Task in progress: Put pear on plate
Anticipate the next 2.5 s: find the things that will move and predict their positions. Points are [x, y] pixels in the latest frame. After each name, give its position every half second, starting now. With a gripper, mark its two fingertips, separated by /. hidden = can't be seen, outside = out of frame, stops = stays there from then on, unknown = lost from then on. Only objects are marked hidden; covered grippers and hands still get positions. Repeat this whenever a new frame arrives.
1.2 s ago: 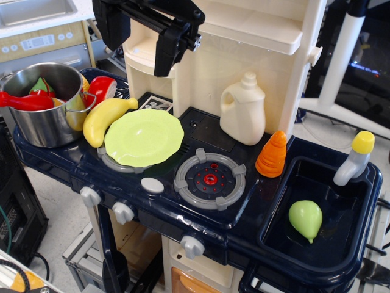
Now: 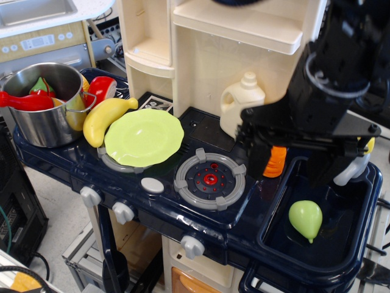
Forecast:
green toy pear: [305, 220] [308, 220] [310, 220] [281, 198] [232, 161] [193, 131]
black robot gripper: [255, 179]/[323, 186] [267, 199]/[330, 204] [280, 219]/[336, 221] [256, 204]/[308, 207] [208, 166]/[256, 171] [169, 135]/[214, 142]

